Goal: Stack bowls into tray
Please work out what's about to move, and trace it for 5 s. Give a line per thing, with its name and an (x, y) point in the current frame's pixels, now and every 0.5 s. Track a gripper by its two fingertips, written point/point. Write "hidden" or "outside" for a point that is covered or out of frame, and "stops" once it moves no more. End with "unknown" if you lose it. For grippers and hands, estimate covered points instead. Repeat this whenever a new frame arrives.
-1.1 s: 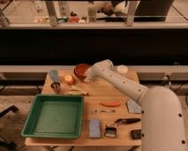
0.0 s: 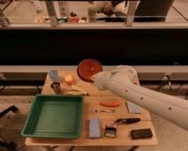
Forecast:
nested red and purple bowls: (90, 71) (86, 74) (83, 78) (79, 82) (75, 85) (72, 89) (68, 93) (65, 96) (62, 99) stops
robot's right gripper: (91, 80)/(91, 78) (81, 92)/(81, 90) (66, 92)/(65, 91) (67, 96)/(67, 95) (64, 102)/(63, 101) (65, 103)/(65, 102) (66, 105)/(65, 104) (67, 107)/(66, 106) (68, 108)/(68, 106) (70, 109)/(69, 108) (70, 109)/(69, 108)

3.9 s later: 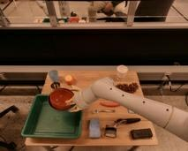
nested red and purple bowls: (62, 99) (62, 99) (62, 100) (62, 100) (61, 100) (61, 100) (61, 100) (61, 113) (60, 115) stops
robot's right gripper: (68, 108)/(67, 107) (69, 109)/(68, 108) (70, 108)/(69, 107) (70, 110)/(69, 108) (71, 110)/(69, 108) (72, 110)/(70, 107) (71, 114)/(63, 101) (69, 115)/(54, 97) (67, 114)/(55, 99) (70, 113)/(55, 96) (71, 114)/(56, 96)

